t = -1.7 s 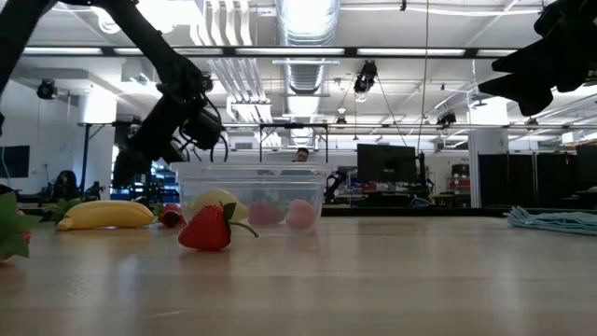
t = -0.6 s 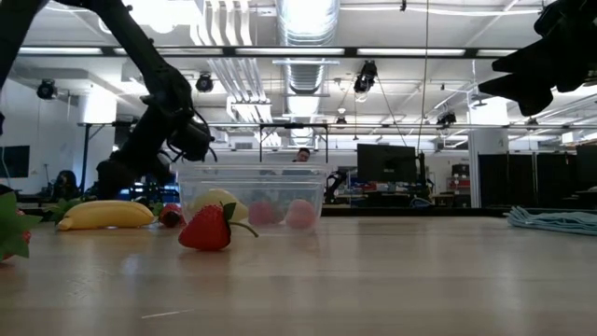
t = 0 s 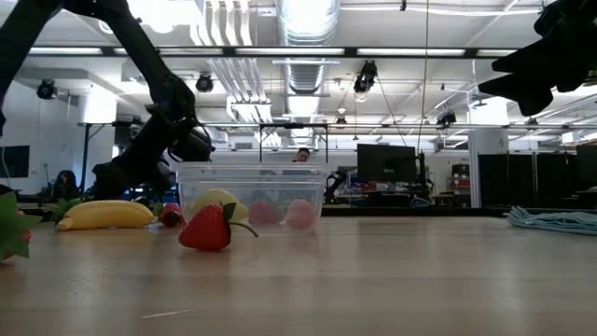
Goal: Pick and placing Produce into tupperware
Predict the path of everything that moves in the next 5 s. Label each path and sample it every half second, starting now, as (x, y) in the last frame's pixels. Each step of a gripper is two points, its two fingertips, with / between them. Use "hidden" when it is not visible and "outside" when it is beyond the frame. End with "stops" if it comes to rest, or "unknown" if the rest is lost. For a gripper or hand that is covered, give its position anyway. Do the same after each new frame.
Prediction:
pale pink peach: hidden hidden hidden hidden hidden (235, 125) (245, 173) (257, 210) (263, 215) stops
robot's left gripper: (107, 198)/(95, 203) (106, 206)/(92, 210) (105, 205)/(93, 209) (105, 208)/(97, 211) (148, 188)/(144, 192) (236, 128)/(234, 123) (237, 153)/(237, 140) (202, 151)/(204, 146) (172, 172)/(188, 172) (158, 201)/(174, 202) (155, 215)/(170, 217)

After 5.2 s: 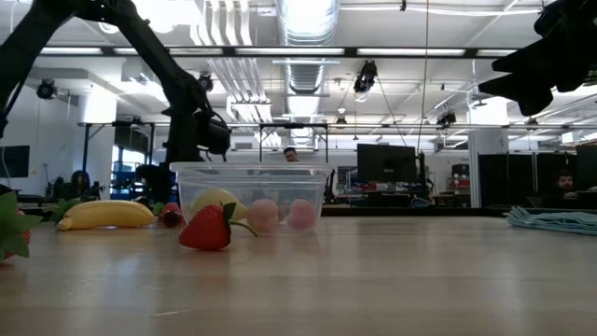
robot's left gripper: (160, 211)/(176, 214) (163, 211)/(173, 213) (163, 211)/(170, 212) (206, 178)/(210, 174) (253, 131)/(249, 124) (234, 165)/(244, 156) (137, 137)/(146, 141) (101, 162)/(96, 167) (104, 185)/(97, 192) (109, 193)/(106, 200) (107, 195)/(103, 202)

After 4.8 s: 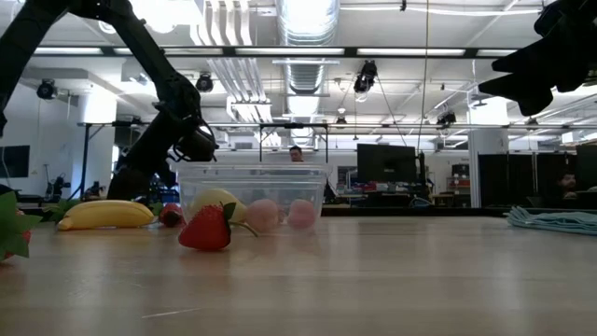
small dark berry: hidden hidden hidden hidden hidden hidden (217, 147) (241, 130) hidden hidden hidden
robot's left gripper: (109, 193)/(106, 201) (99, 197)/(94, 202) (96, 202)/(90, 206) (97, 201)/(91, 206) (99, 206)/(96, 209) (96, 201)/(92, 204) (170, 178)/(169, 178) (254, 112)/(252, 105) (250, 158)/(250, 151) (248, 170)/(255, 164) (221, 159)/(230, 153)

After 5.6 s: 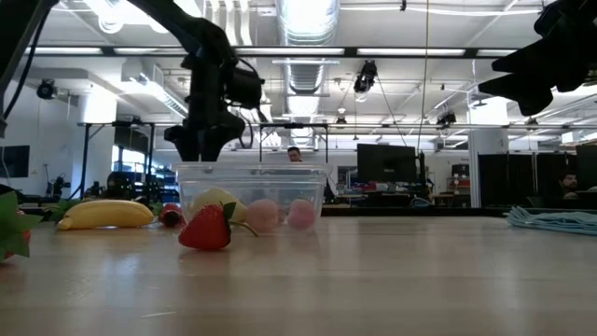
small red fruit: hidden hidden hidden hidden hidden hidden hidden (240, 139) (259, 140) hidden hidden
robot's left gripper: (191, 177)/(205, 176) (189, 201)/(198, 201) (201, 205)/(210, 205) (195, 209)/(202, 209) (196, 213)/(204, 214) (194, 218)/(201, 219) (197, 214)/(201, 215) (243, 143)/(246, 140) (262, 147)/(266, 141) (245, 142)/(257, 128) (188, 152)/(175, 136)

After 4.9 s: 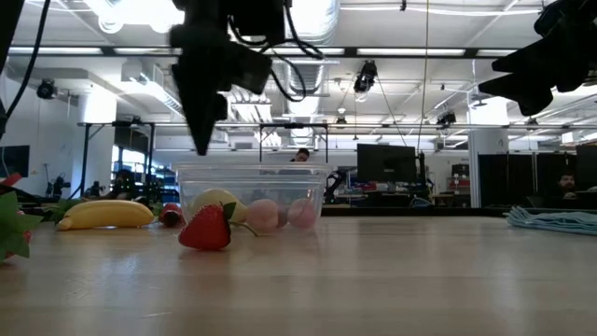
pale pink peach: (263, 215) (263, 215) (263, 215) (263, 215) (263, 214) (263, 214) (263, 214) (263, 214) (265, 214) (276, 213) (278, 214)
small dark berry: (280, 218) (280, 218) (280, 218) (280, 218) (280, 218) (280, 218) (280, 218) (279, 218) (282, 217) (291, 215) (293, 217)
clear plastic container: (253, 199) (253, 199) (253, 199) (253, 199) (253, 198) (253, 198) (253, 197) (252, 198) (254, 199) (264, 199) (266, 200)
yellow lemon: (218, 208) (218, 208) (218, 208) (218, 208) (218, 208) (218, 208) (218, 208) (218, 208) (220, 208) (230, 209) (231, 210)
robot's left gripper: (199, 153)/(194, 139) (194, 146)/(178, 126) (200, 136)/(191, 118) (235, 159)/(249, 126) (206, 197)/(214, 185) (206, 209)/(214, 204) (201, 223)/(206, 221) (215, 212)/(223, 208) (200, 225)/(203, 225) (222, 231)/(229, 232) (221, 232)/(228, 233)

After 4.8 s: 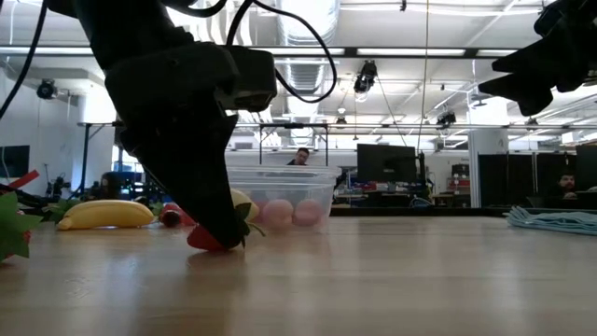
strawberry with long stem: (217, 231) (224, 220) (273, 139) (270, 137) (256, 186) (258, 214) stops
strawberry with broad leaves: (9, 230) (9, 230) (9, 230) (9, 230) (9, 230) (9, 230) (9, 230) (9, 230) (18, 225) (105, 169) (216, 97)
robot's left gripper: (222, 231)/(228, 232) (224, 230)/(228, 231) (265, 165)/(268, 161) (249, 151)/(258, 150) (235, 153)/(251, 140) (77, 132)/(17, 101) (44, 180)/outside (42, 217)/outside (27, 233)/outside (113, 167)/(99, 173) (252, 121)/(258, 117)

